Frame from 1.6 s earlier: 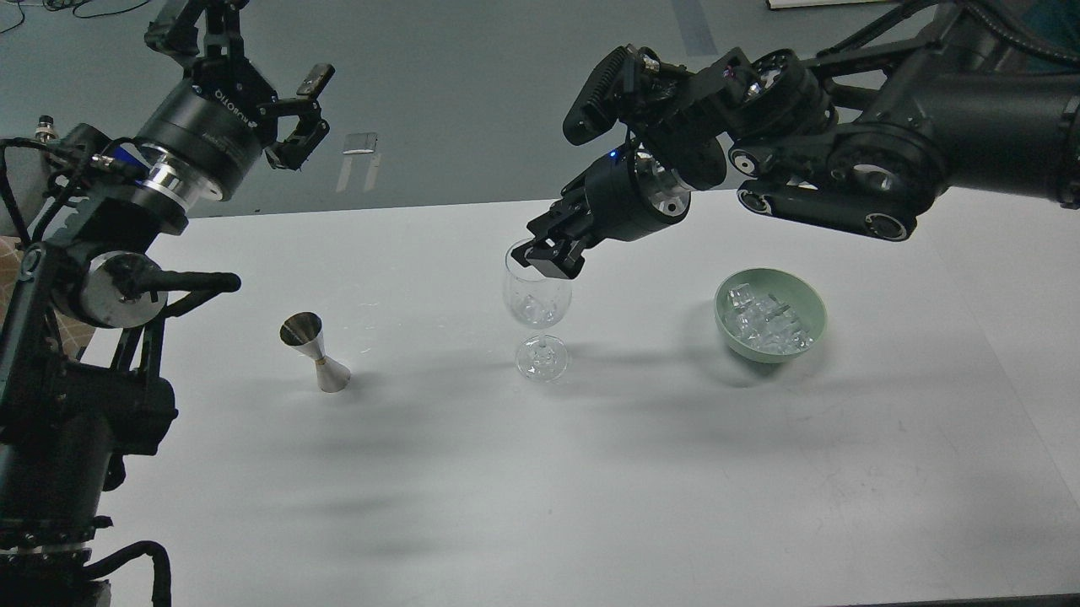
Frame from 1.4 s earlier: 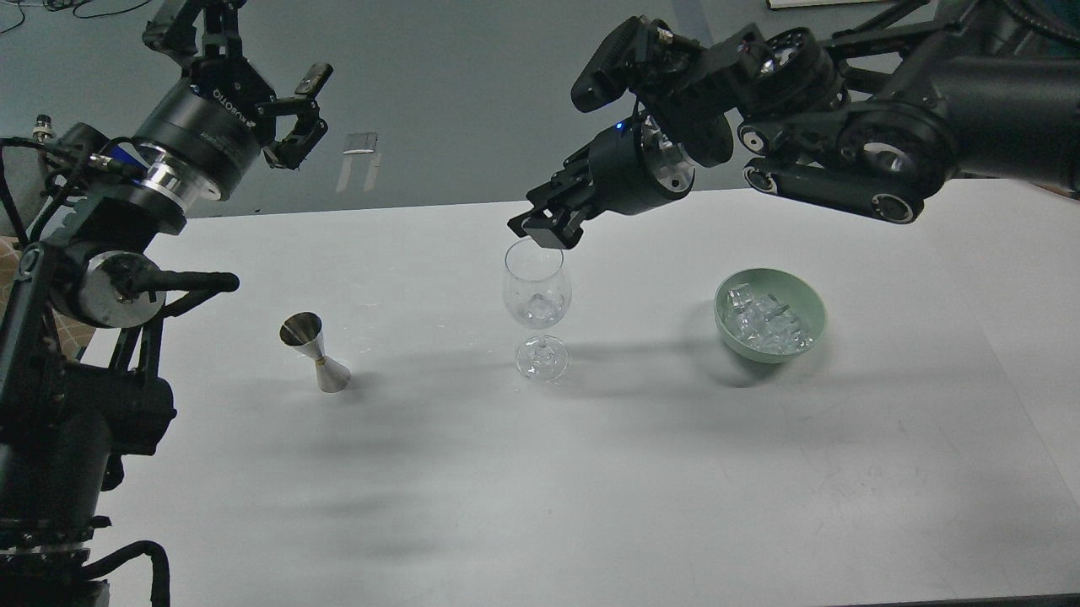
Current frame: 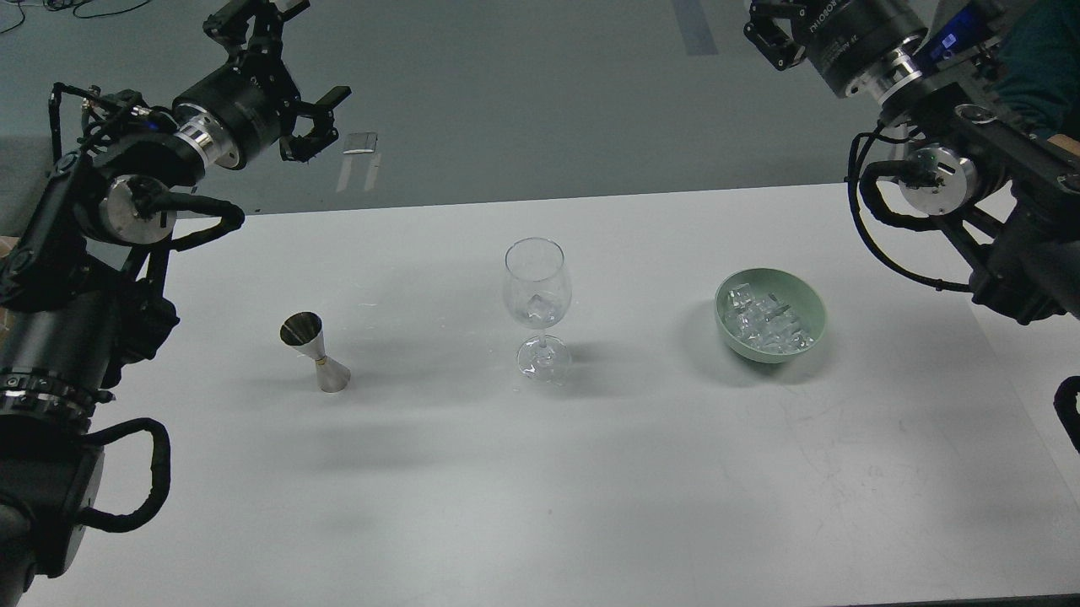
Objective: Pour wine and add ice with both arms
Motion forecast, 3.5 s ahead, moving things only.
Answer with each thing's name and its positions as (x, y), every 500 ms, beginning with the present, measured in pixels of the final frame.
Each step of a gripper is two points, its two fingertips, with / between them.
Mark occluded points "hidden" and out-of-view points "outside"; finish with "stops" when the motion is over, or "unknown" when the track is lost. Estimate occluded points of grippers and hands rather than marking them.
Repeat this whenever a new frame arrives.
robot's left gripper: (305, 4)/(344, 84) outside/(360, 71) outside/(346, 12) outside/(344, 35) (343, 16)/(351, 94) (361, 47)/(357, 119) outside/(374, 53) outside/(360, 3)

